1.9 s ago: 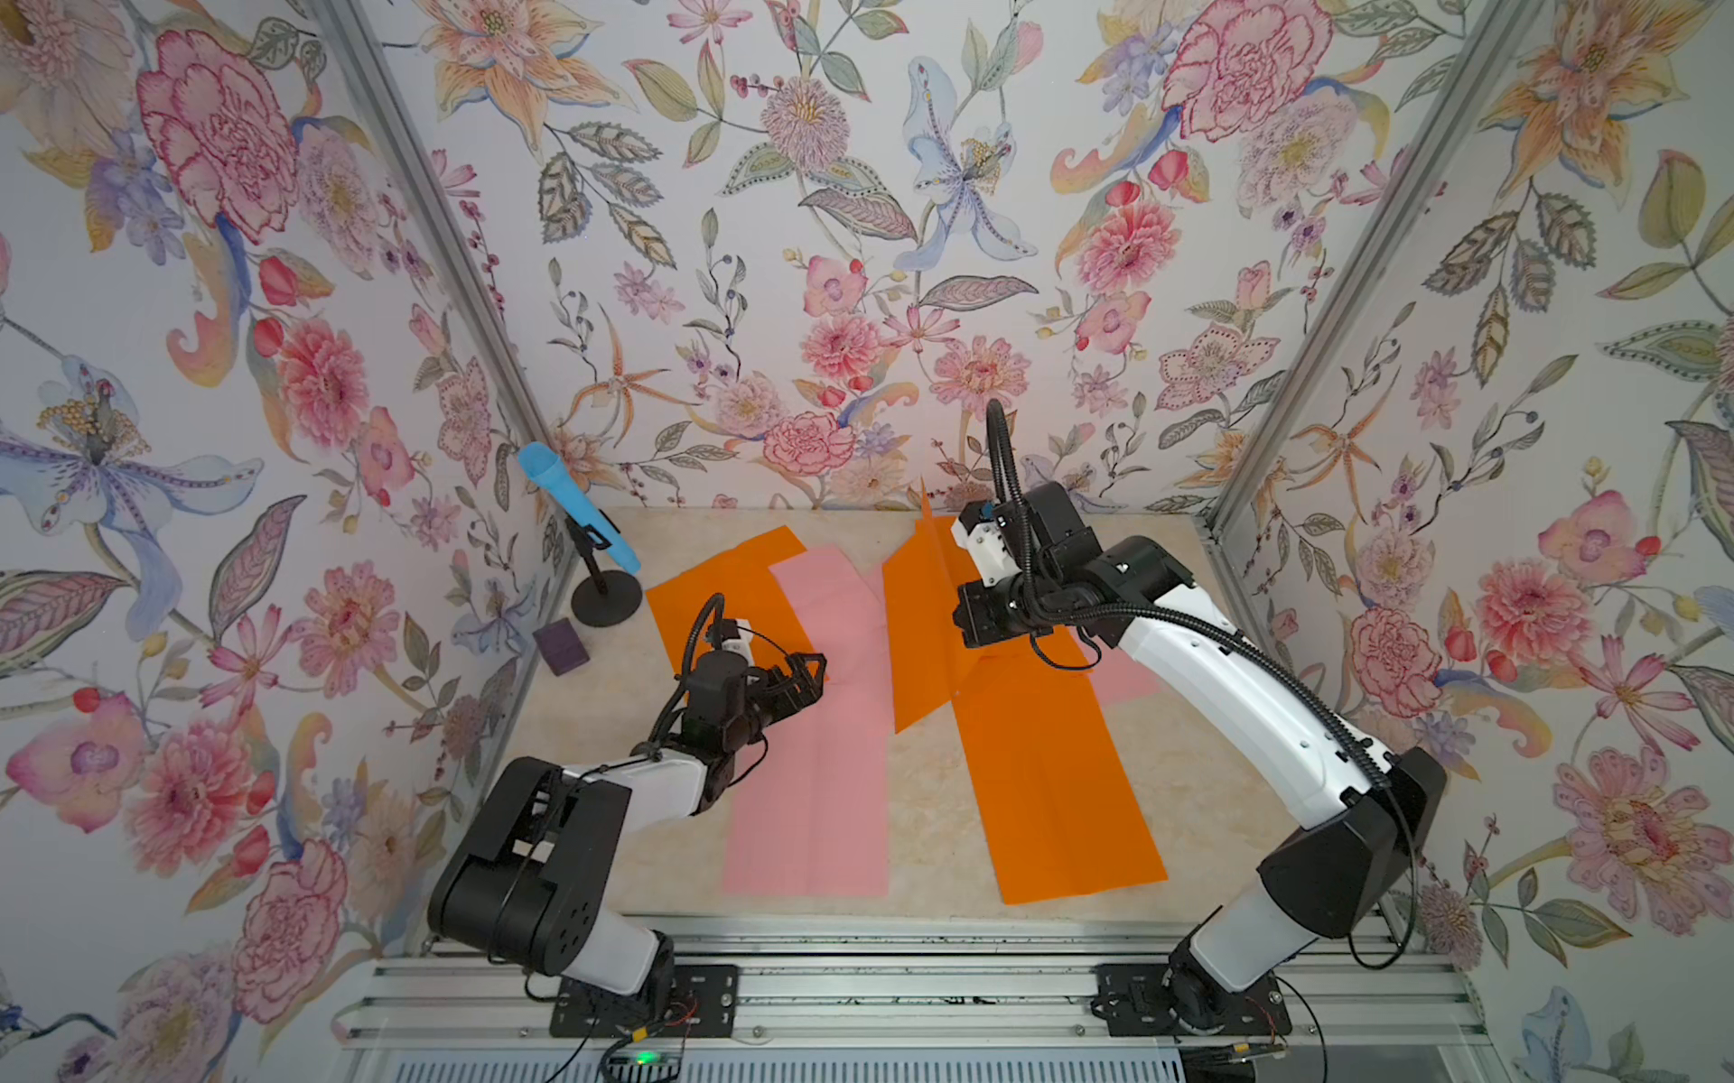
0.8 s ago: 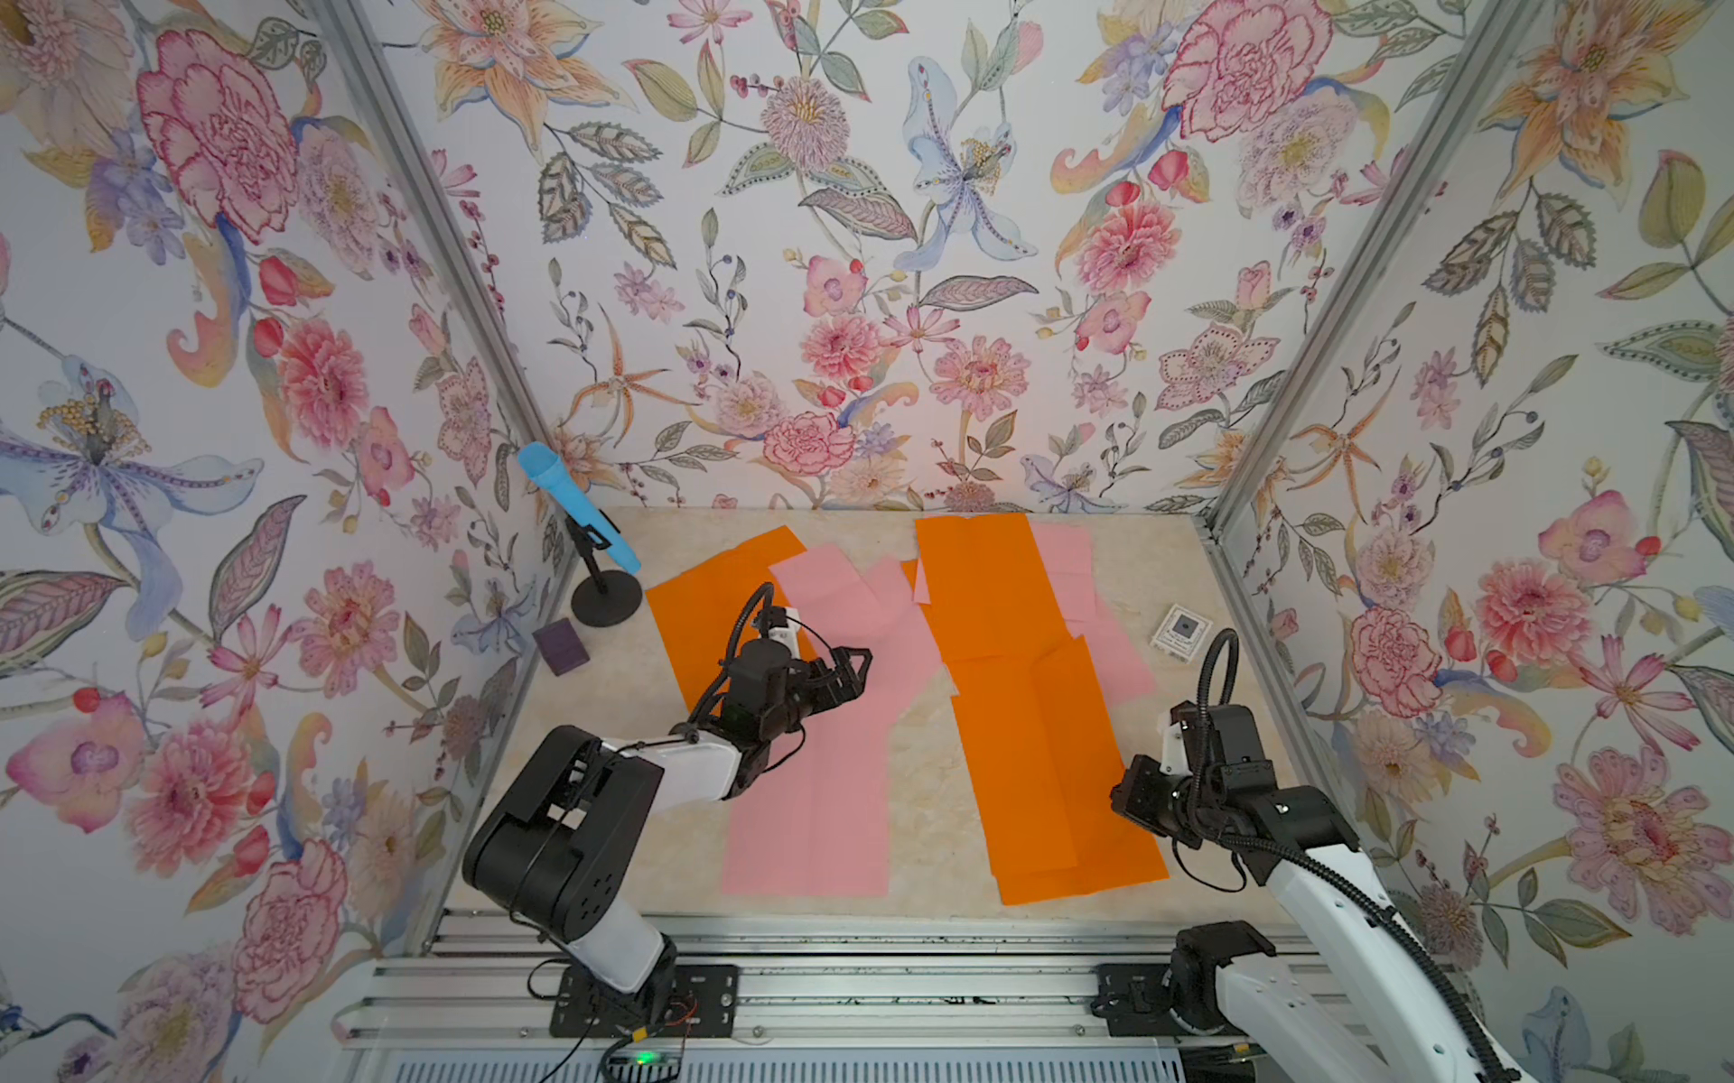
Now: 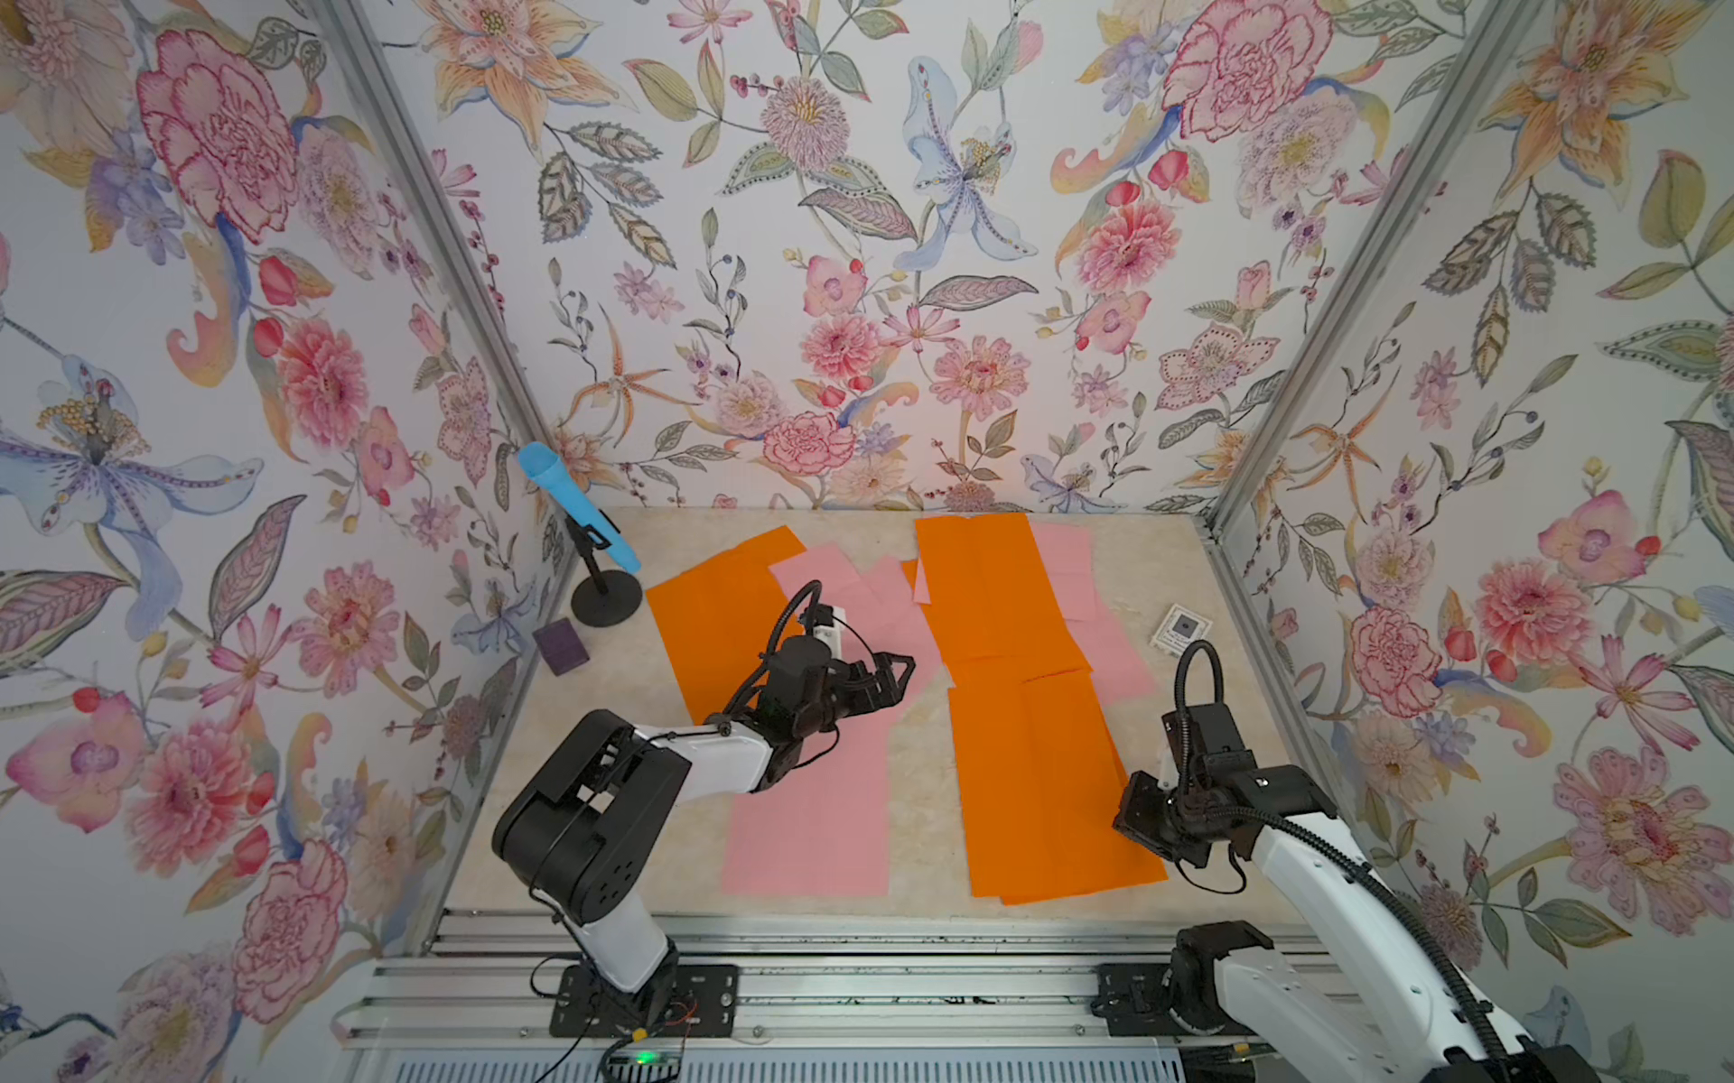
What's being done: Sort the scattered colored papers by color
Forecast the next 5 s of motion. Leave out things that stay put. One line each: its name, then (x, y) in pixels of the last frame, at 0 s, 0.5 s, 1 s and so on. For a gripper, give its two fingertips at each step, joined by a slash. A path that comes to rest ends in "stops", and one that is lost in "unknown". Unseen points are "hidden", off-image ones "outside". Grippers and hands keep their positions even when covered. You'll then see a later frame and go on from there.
robot's left gripper: (865, 675)/(913, 664) (923, 719)/(969, 708) (952, 773)/(997, 758) (958, 791)/(1004, 777) (983, 796)/(1027, 782) (955, 689)/(1012, 689) (802, 641)/(862, 628) (702, 657)/(756, 627) (652, 687)/(698, 647) (656, 682)/(696, 644) (660, 675)/(700, 638)
robot's right gripper: (1115, 823)/(1130, 832) (1108, 779)/(1160, 809) (1096, 751)/(1149, 785) (1092, 750)/(1136, 789) (1093, 747)/(1134, 788) (1061, 687)/(1113, 718) (990, 627)/(1039, 651) (858, 604)/(899, 620) (781, 611)/(818, 621) (779, 613)/(817, 623) (764, 619)/(800, 630)

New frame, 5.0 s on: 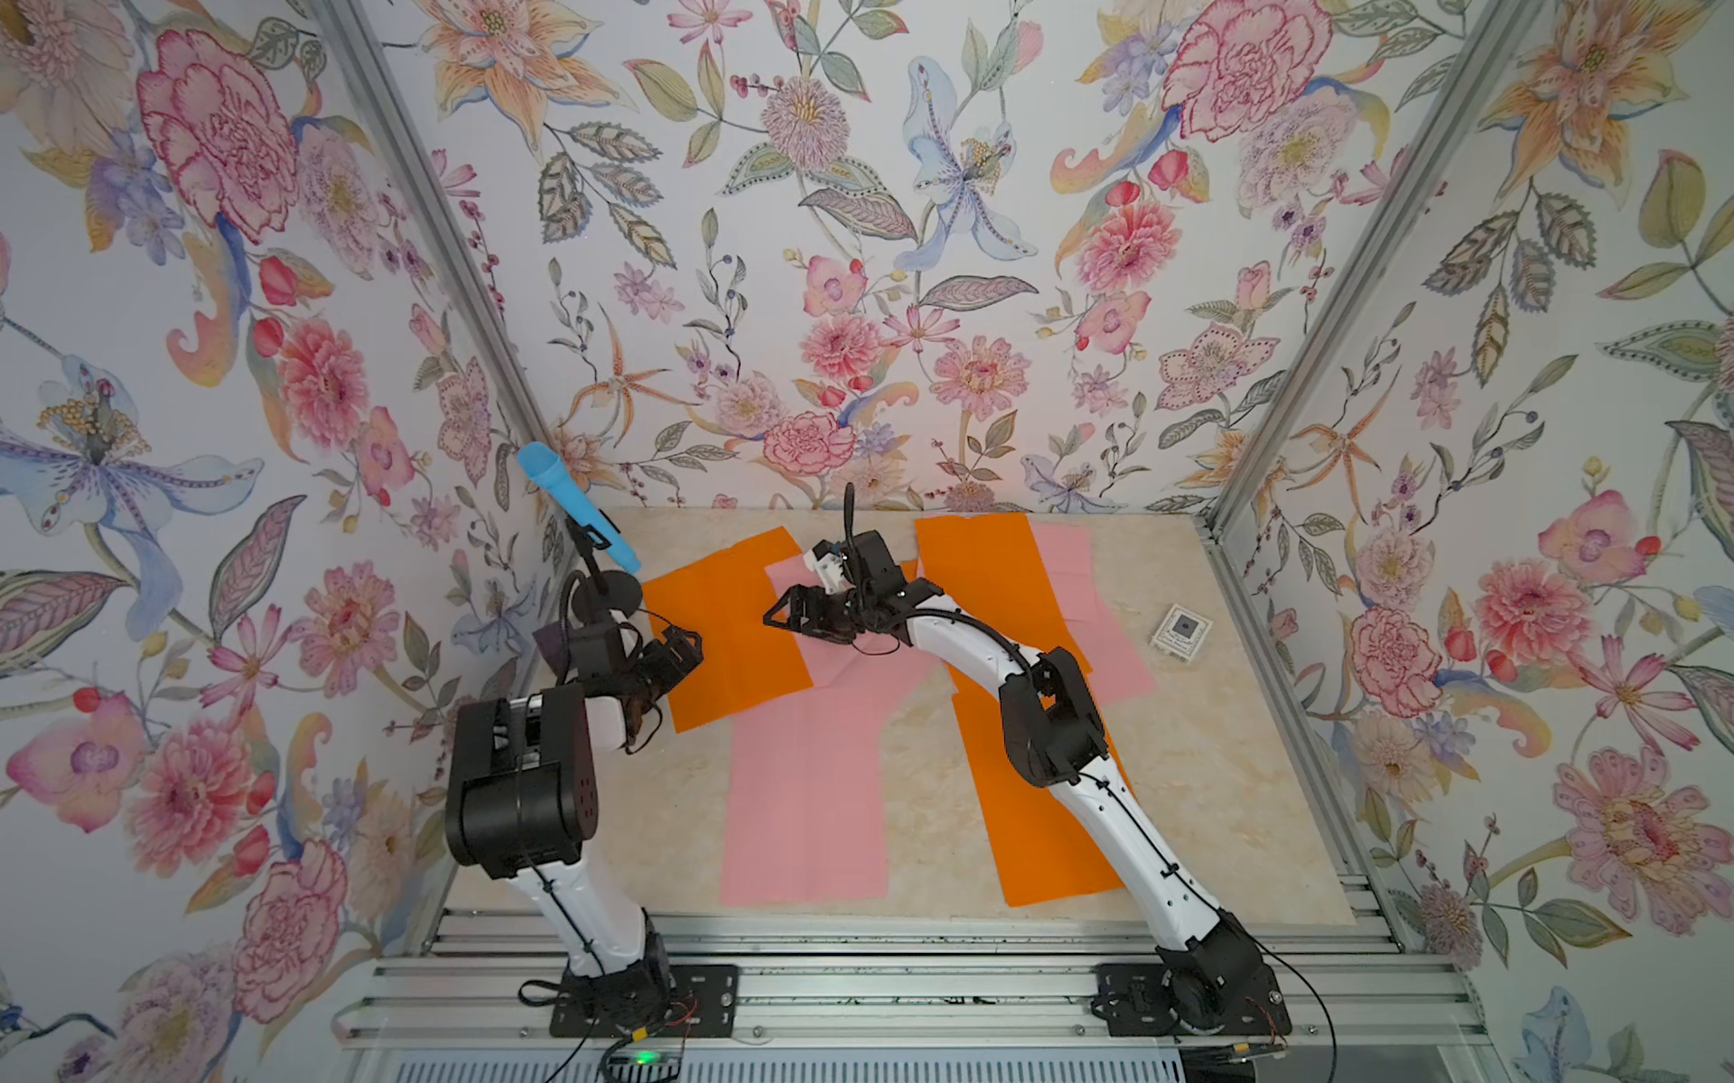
orange paper sheet: (723, 634) (732, 625) (723, 628) (723, 628) (723, 628) (733, 622) (738, 615) (740, 607) stops
robot's left gripper: (660, 675)/(700, 638) (687, 660)/(720, 625) (709, 632)/(733, 600) (643, 635)/(694, 604) (653, 655)/(701, 625) (680, 647)/(719, 617) (708, 629)/(736, 598) (712, 624)/(737, 594) (714, 626)/(737, 596) (718, 631)/(739, 602) (722, 639)/(741, 611)

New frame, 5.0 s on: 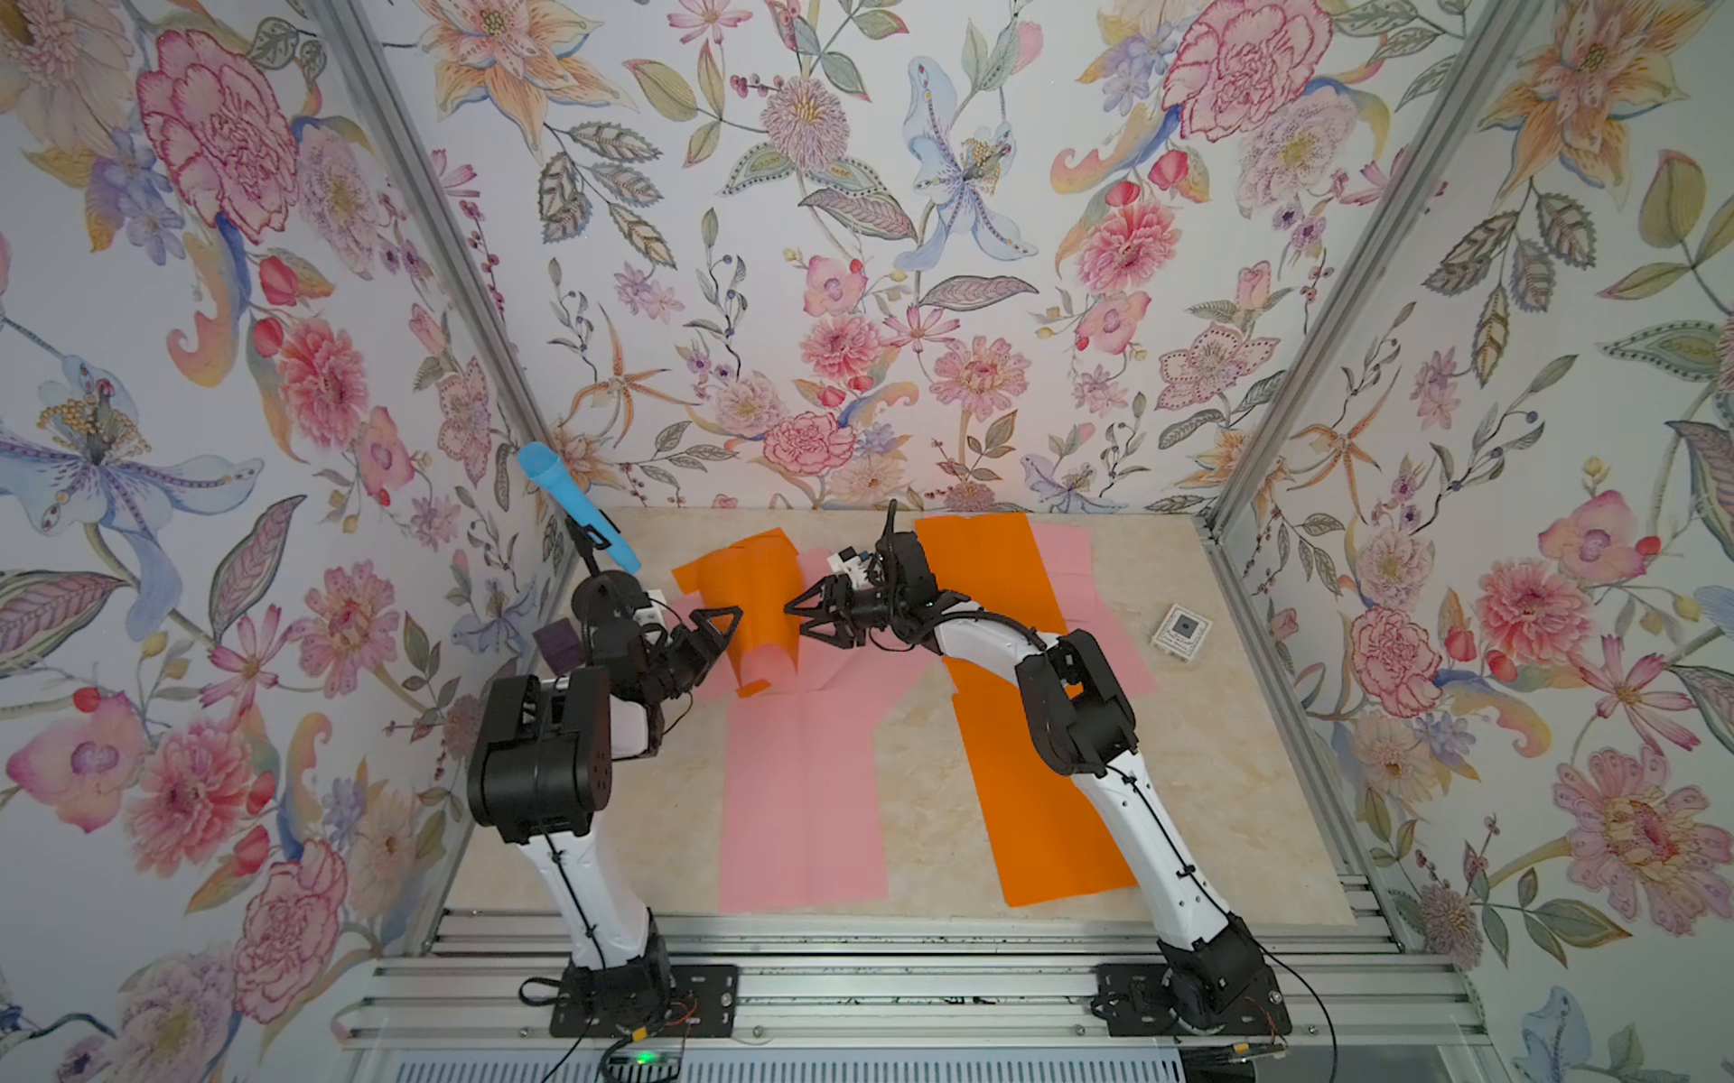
orange paper sheet: (740, 596) (759, 596) (778, 610) (795, 621) (816, 631) (834, 634) (844, 635) (850, 636) (851, 639) (851, 637) (866, 643)
robot's left gripper: (722, 639)/(741, 611) (734, 624)/(742, 598) (752, 615)/(764, 591) (748, 623)/(766, 598) (744, 628)/(767, 604) (744, 628)/(767, 605) (806, 645)/(834, 624) (799, 650)/(832, 628) (799, 650)/(832, 628) (799, 649)/(833, 627) (779, 582)/(823, 565)
robot's right gripper: (784, 609)/(798, 630) (796, 613)/(807, 636) (789, 600)/(803, 633) (806, 618)/(821, 638) (832, 637)/(861, 652) (833, 633)/(879, 649) (833, 628)/(879, 644) (839, 624)/(882, 640) (871, 631)/(906, 647) (887, 641)/(893, 643) (891, 637)/(892, 637)

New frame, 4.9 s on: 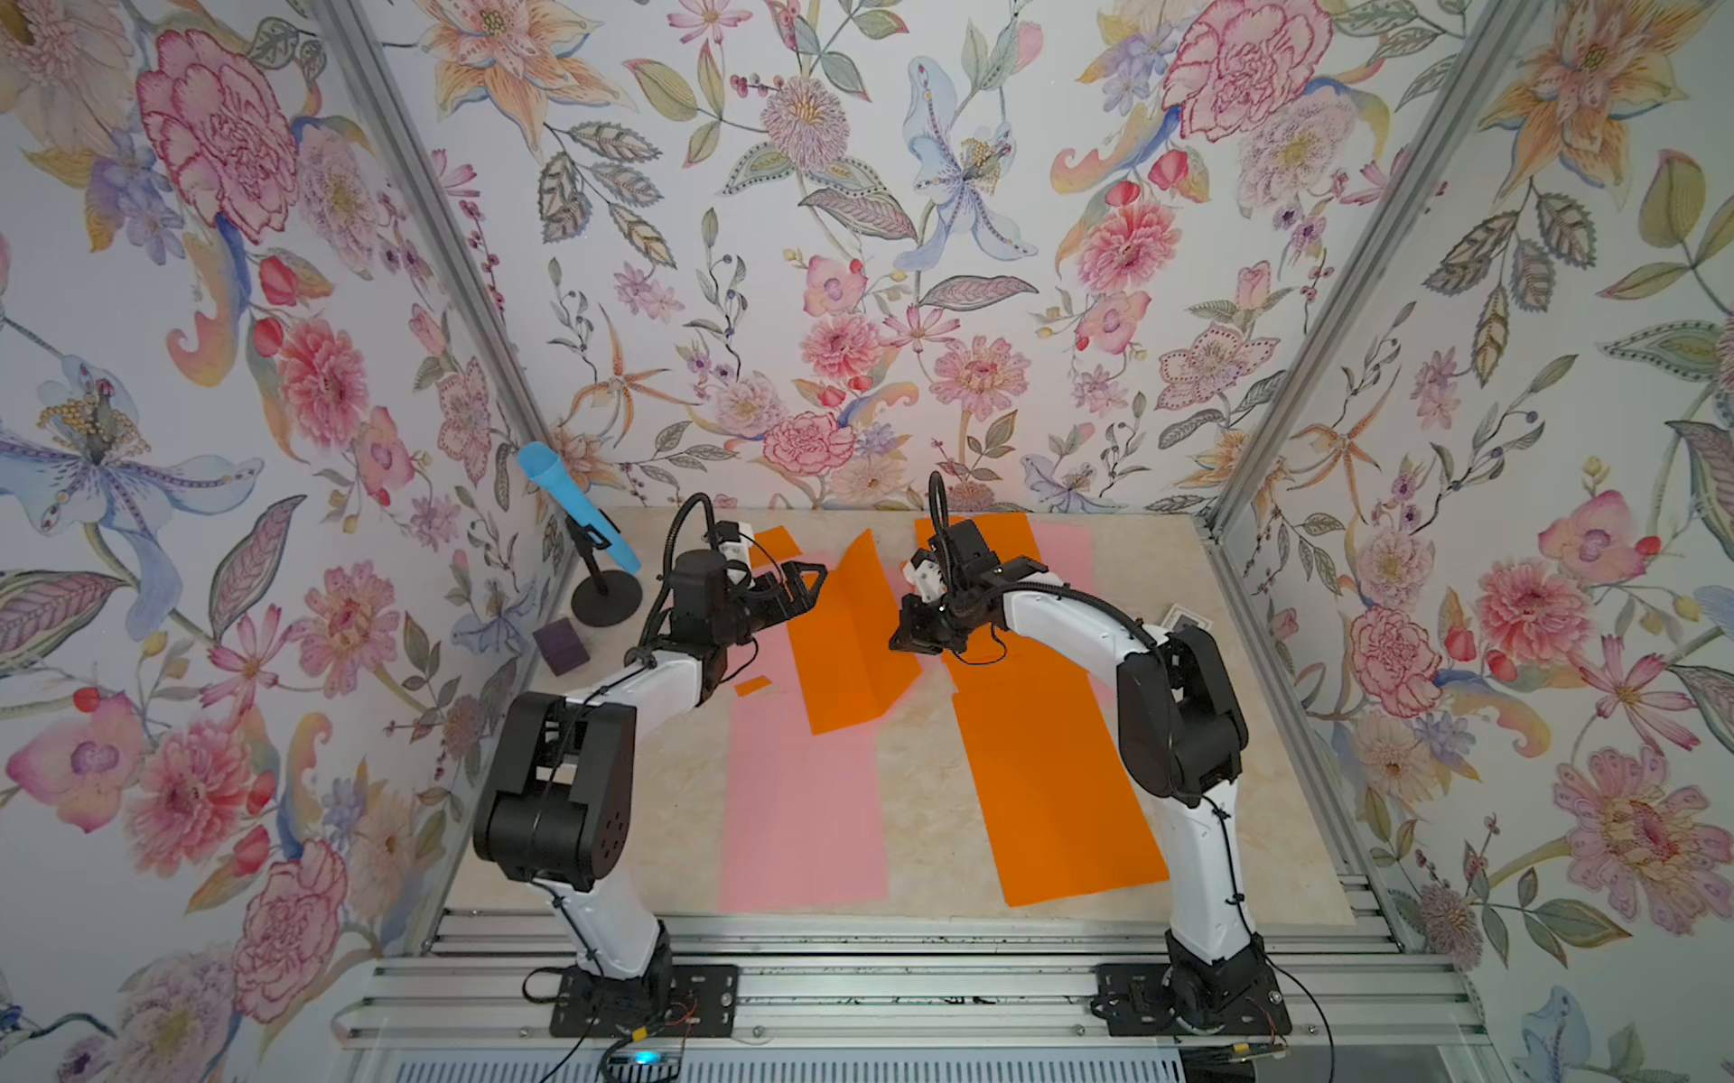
orange paper sheet: (853, 636) (951, 684) (1026, 739) (1042, 752) (1052, 755) (1064, 762) (1074, 770) stops
robot's left gripper: (784, 589)/(826, 572) (777, 612)/(824, 597) (806, 622)/(852, 611) (840, 634)/(885, 628) (863, 647)/(908, 642) (894, 671)/(939, 669) (942, 706)/(987, 705) (961, 727)/(1007, 727) stops
robot's right gripper: (891, 644)/(892, 645) (957, 667)/(959, 668) (1061, 765)/(1063, 766) (1078, 789)/(1080, 790) (1079, 802)/(1110, 807) (1116, 769)/(1175, 780) (1116, 729)/(1164, 750) (1141, 741)/(1143, 742) (1151, 746)/(1153, 748) (1143, 750)/(1145, 751) (1136, 752)/(1138, 753)

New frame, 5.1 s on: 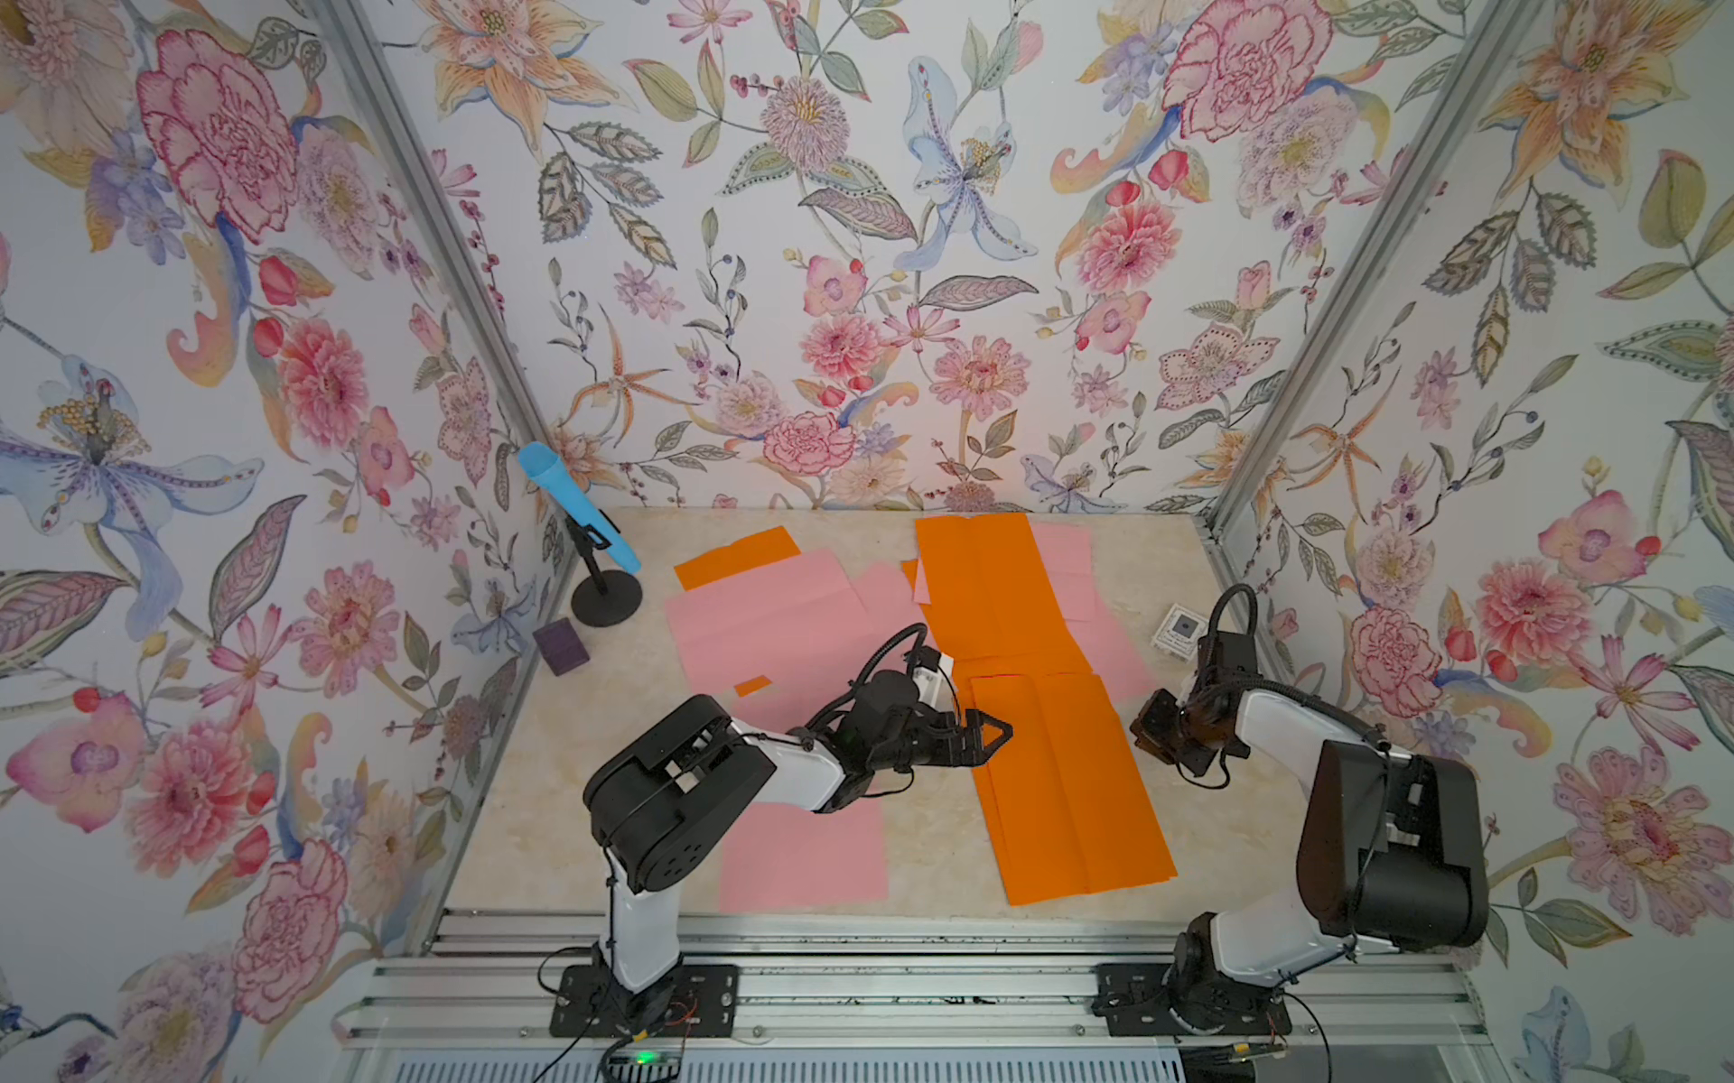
robot's left gripper: (965, 734)/(1011, 733) (965, 735)/(1011, 735) (963, 736)/(1010, 735) (894, 630)/(946, 629) (799, 613)/(851, 600) (822, 607)/(866, 593) (901, 568)/(936, 554) (928, 579)/(960, 561) stops
robot's right gripper: (1137, 743)/(1139, 744) (1126, 711)/(1128, 713) (1111, 708)/(1113, 709) (1044, 625)/(1097, 650) (940, 599)/(984, 618) (929, 588)/(969, 611) (1021, 569)/(1062, 595) (1027, 568)/(1066, 594) (1017, 563)/(1047, 589) (1011, 563)/(1025, 587) (1005, 581)/(1008, 586)

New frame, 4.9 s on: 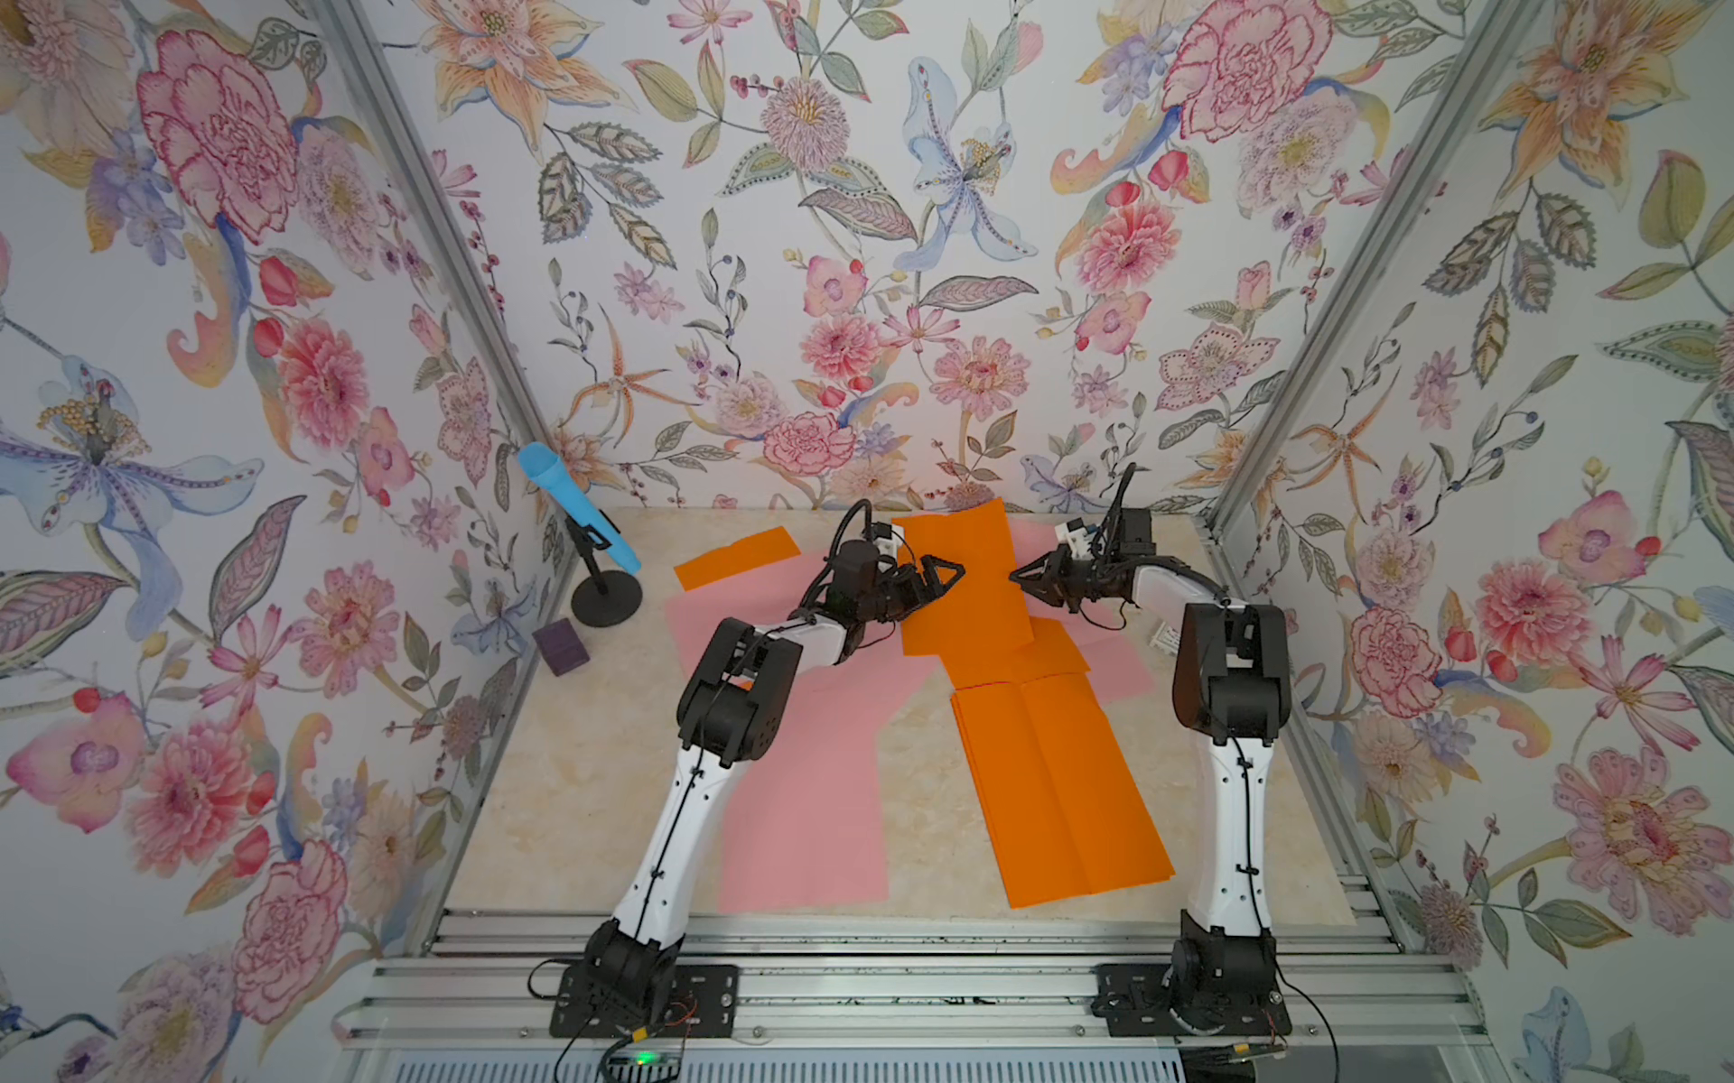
orange paper sheet: (962, 579) (956, 582) (968, 592) (1002, 653) (1038, 729) (1050, 760) (1052, 766) stops
robot's left gripper: (933, 589)/(964, 569) (932, 589)/(964, 571) (897, 580)/(936, 566) (875, 614)/(913, 599) (885, 610)/(918, 597) (912, 641)/(945, 630) (943, 686)/(977, 676) (965, 741)/(1004, 737) (957, 772)/(997, 769) (976, 797)/(1018, 798) (980, 815)/(1023, 816)
robot's right gripper: (1009, 575)/(1014, 583) (1005, 594)/(1006, 595) (1004, 555)/(1005, 556) (1016, 615)/(1018, 616) (1097, 738)/(1099, 739) (1100, 764)/(1127, 768) (1108, 731)/(1178, 751) (1106, 715)/(1114, 720) (1115, 712)/(1122, 717) (1121, 716)/(1128, 721) (1092, 695)/(1098, 700)

